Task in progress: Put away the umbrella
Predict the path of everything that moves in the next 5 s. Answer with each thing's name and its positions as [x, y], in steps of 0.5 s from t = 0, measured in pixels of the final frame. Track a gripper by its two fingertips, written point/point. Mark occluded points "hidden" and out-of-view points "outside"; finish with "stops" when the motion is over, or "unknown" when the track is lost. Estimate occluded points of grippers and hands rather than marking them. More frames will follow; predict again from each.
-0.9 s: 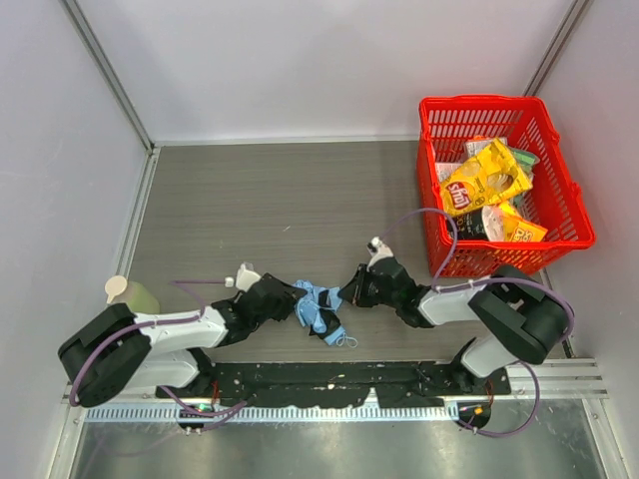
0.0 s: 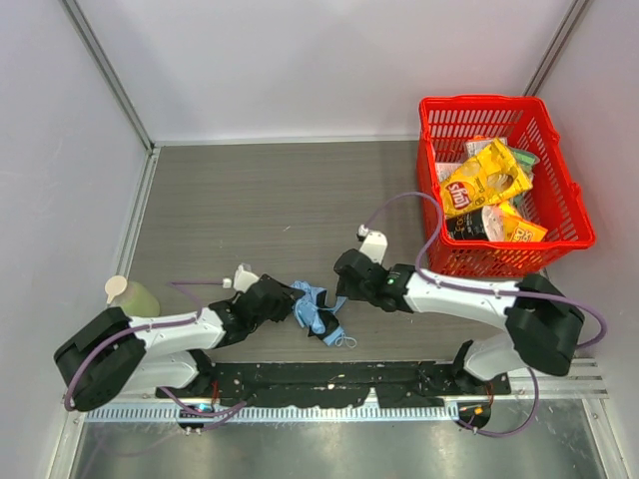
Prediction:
folded blue and black umbrella: [318, 313] [318, 313] [317, 313] [318, 313] [319, 313] [319, 314] [317, 315] [313, 317] [299, 298] [292, 239] [292, 209]
robot's left gripper: [296, 299]/[301, 292] [296, 300]/[300, 293] [294, 300]/[298, 293] [295, 300]/[300, 293] [301, 299]/[306, 292] [301, 301]/[306, 294] [299, 302]/[304, 295] [299, 302]/[304, 295] [280, 286]/[288, 282] [289, 215]/[297, 213] [272, 188]/[301, 185]
robot's right gripper: [339, 286]/[357, 287] [339, 294]/[353, 295] [350, 296]/[350, 296] [317, 275]/[318, 275] [313, 290]/[313, 290] [299, 307]/[299, 307] [294, 312]/[296, 311] [296, 331]/[301, 328] [334, 277]/[342, 271] [372, 282]/[381, 276] [381, 277]/[391, 272]

